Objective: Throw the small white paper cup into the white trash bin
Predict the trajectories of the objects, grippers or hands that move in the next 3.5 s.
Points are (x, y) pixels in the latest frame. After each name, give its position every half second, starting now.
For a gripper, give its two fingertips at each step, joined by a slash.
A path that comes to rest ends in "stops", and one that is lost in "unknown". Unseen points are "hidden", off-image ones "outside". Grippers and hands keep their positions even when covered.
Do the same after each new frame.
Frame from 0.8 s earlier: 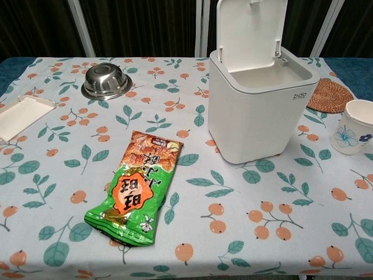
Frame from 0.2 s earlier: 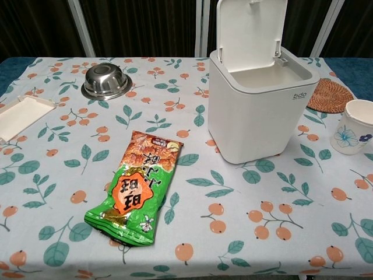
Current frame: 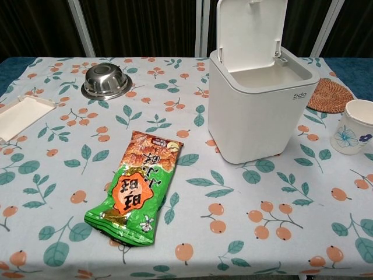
white paper cup with flower print: (356, 127) (356, 127) (356, 127) (361, 110) (363, 80) (330, 17) (271, 47) hidden
right gripper: outside (343, 85)/(372, 128) (329, 96)/(357, 143) (344, 87)/(366, 120) (353, 65)/(371, 85) (324, 6)/(343, 18) (270, 32)/(283, 49) outside

